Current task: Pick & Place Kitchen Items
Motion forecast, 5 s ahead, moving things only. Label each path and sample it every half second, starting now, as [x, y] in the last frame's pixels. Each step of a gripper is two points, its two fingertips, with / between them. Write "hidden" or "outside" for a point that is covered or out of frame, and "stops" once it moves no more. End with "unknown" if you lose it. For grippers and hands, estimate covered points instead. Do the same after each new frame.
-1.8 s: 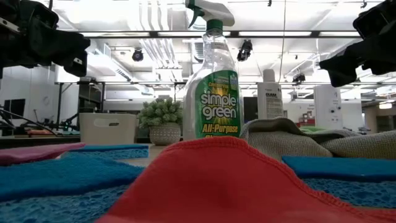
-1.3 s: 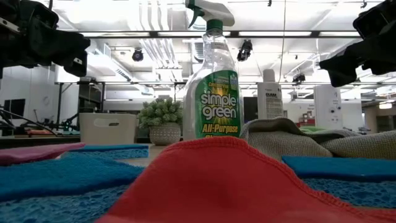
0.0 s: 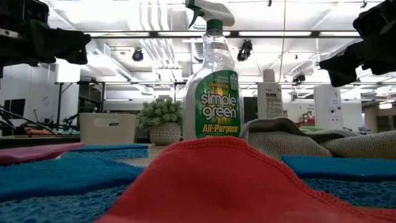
clear Method spray bottle: [225, 98] [225, 98] [225, 98] [225, 98] [225, 98] [225, 98] [225, 98] [225, 98] [226, 98] [228, 96] [216, 88]
robot's left gripper: [89, 39]/[83, 38] [90, 44]/[84, 42] [90, 45]/[84, 42] [97, 51]/[93, 47] [104, 59]/[96, 48] [107, 64]/[98, 48] [107, 66]/[98, 51] [106, 66]/[97, 51] [107, 66]/[97, 52] [108, 74]/[100, 60] [109, 67]/[102, 53]
robot's right gripper: [345, 53]/[322, 67] [342, 29]/[318, 46] outside/[316, 21] [333, 3]/[313, 24] [302, 42]/[294, 57] [261, 32]/[258, 40] [235, 41]/[232, 46] [225, 52]/[221, 58] [227, 60]/[222, 65] [227, 62]/[226, 63] [228, 37]/[227, 38]

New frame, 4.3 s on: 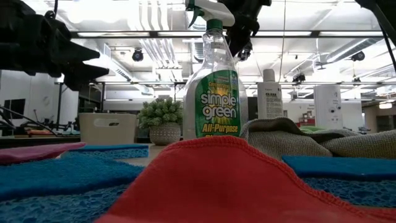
clear Method spray bottle: [228, 97] [228, 95] [198, 78] [171, 67] [155, 80] [140, 93] [140, 93] [140, 93] [138, 92] stops
robot's left gripper: [108, 72]/[99, 59] [109, 71]/[101, 58] [110, 64]/[105, 50] [123, 56]/[122, 44] [136, 47]/[137, 36] [145, 49]/[147, 39] [147, 43]/[147, 37] [147, 38]/[147, 37] [146, 42]/[146, 39] stops
robot's right gripper: [226, 62]/[224, 63] [228, 51]/[227, 52] [216, 18]/[215, 20] [182, 15]/[181, 17] [165, 28]/[164, 30] [156, 38]/[155, 40] [156, 38]/[155, 40] [156, 38]/[155, 40] [155, 36]/[154, 38] [154, 35]/[153, 37] [151, 30]/[148, 35]

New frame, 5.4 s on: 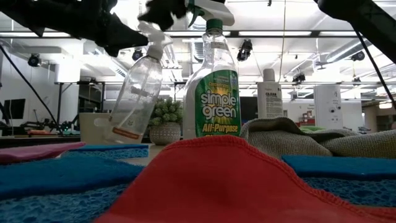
clear Method spray bottle: [137, 91] [138, 89] [140, 86] [139, 78] [129, 64] [120, 68] [114, 89] [112, 101] [115, 106] stops
robot's left gripper: [146, 42]/[145, 41] [145, 39]/[145, 38] [145, 37]/[145, 36] [142, 26]/[142, 25] [125, 11]/[125, 10] [115, 22]/[116, 22] [108, 44]/[109, 44] [112, 60]/[113, 60] [117, 70]/[118, 70] [114, 70]/[120, 69] [116, 69]/[122, 69]
robot's right gripper: outside/[141, 13] outside outside outside outside/[247, 7] [253, 6]/[244, 20] [250, 13]/[241, 25] stops

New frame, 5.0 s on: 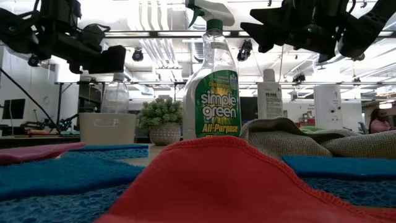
Simple Green spray bottle: [212, 89] [212, 89] [212, 89] [212, 89] [212, 89] [212, 89] [213, 89] [213, 89] [212, 89] [212, 89] [197, 77]
robot's left gripper: [117, 69]/[122, 69] [107, 70]/[118, 70] [106, 69]/[117, 66] [118, 51]/[120, 40] [119, 27]/[111, 10] [140, 22]/[135, 4] [182, 25]/[184, 8] [190, 18]/[192, 2] [196, 15]/outside [195, 17]/[200, 2] [197, 10]/[198, 7]
robot's right gripper: [249, 14]/[241, 26] [249, 15]/[241, 27] [249, 16]/[240, 28] [249, 17]/[240, 29] [248, 17]/[240, 29] [247, 18]/[240, 30] stops

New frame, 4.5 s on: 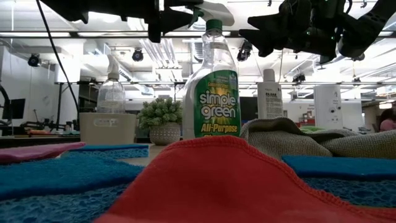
Simple Green spray bottle: [212, 89] [197, 77] [182, 65] [167, 53] [137, 52] [109, 52] [106, 65] [111, 80] [114, 94] [112, 101] [109, 101]
robot's left gripper: [195, 17]/[200, 2] [197, 10]/[198, 7] outside outside outside outside [108, 4]/[108, 3] [114, 20]/[115, 20] [119, 40]/[120, 39] [118, 44]/[119, 43] [116, 38]/[119, 36]

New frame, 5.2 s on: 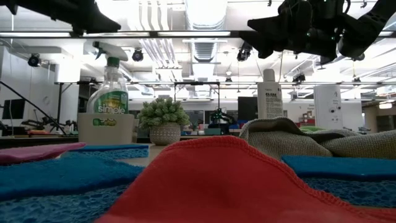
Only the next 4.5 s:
small white cleaner bottle: [270, 108] [270, 108] [270, 108] [270, 108] [270, 108] [270, 108] [270, 108] [269, 108] [236, 86] [183, 66]
robot's left gripper: [115, 30]/[119, 28] [119, 11]/[119, 6] [124, 15]/[122, 10] stops
robot's right gripper: [247, 24]/[239, 35] [246, 33]/[238, 43] [240, 8]/[230, 22] [218, 8]/[210, 24] [253, 40]/[247, 53] [270, 61]/[267, 69] [269, 76]/[266, 82] [268, 81]/[266, 82] [248, 58]/[247, 61] [200, 34]/[199, 37]

